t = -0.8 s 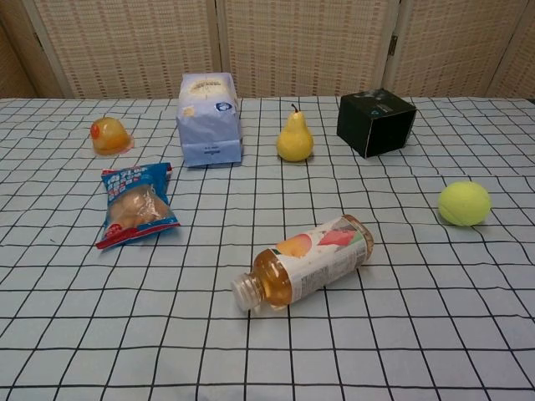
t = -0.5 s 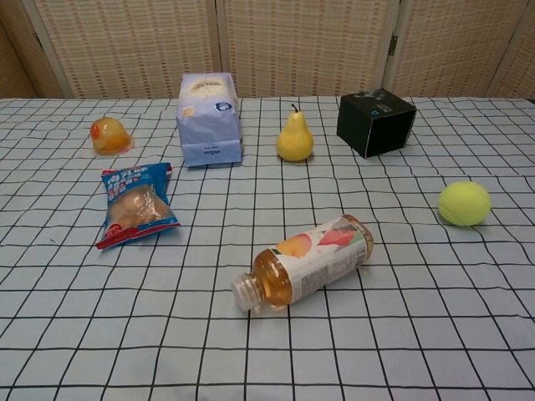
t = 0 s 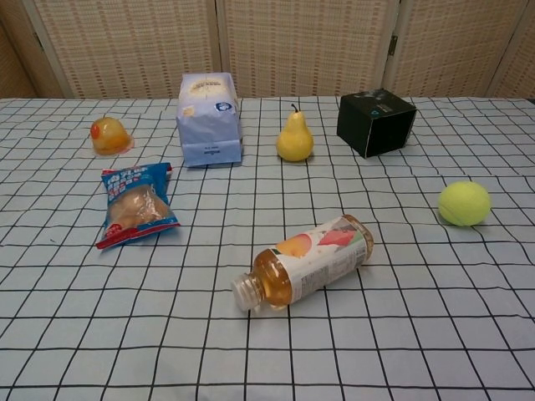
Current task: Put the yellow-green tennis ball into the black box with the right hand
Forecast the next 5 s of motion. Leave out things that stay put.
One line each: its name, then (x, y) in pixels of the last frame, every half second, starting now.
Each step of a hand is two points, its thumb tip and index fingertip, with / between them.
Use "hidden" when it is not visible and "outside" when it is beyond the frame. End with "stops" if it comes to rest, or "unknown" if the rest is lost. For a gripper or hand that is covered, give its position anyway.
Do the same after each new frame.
yellow-green tennis ball: (464, 203) (464, 203) (464, 203) (464, 203) (464, 203) (462, 200) (457, 193) (442, 178) (427, 166) (419, 158) (410, 151)
right robot hand: outside outside outside outside (527, 256)/(532, 247) (497, 253)/(502, 243) (474, 246)/(480, 236) (454, 230)/(461, 220) (442, 212)/(449, 203) (431, 199)/(436, 190) (420, 183)/(425, 175)

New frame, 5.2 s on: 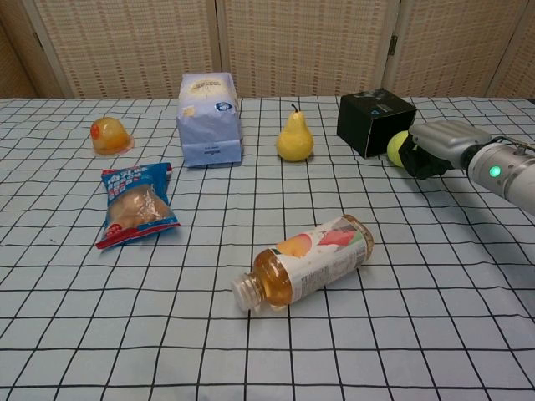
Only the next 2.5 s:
yellow-green tennis ball: (406, 149) (397, 142) (387, 132) (372, 129) stops
right robot hand: (416, 176)/(421, 168) (400, 173)/(395, 173) (391, 190)/(373, 134) (392, 191)/(374, 134) (422, 189)/(407, 155) outside

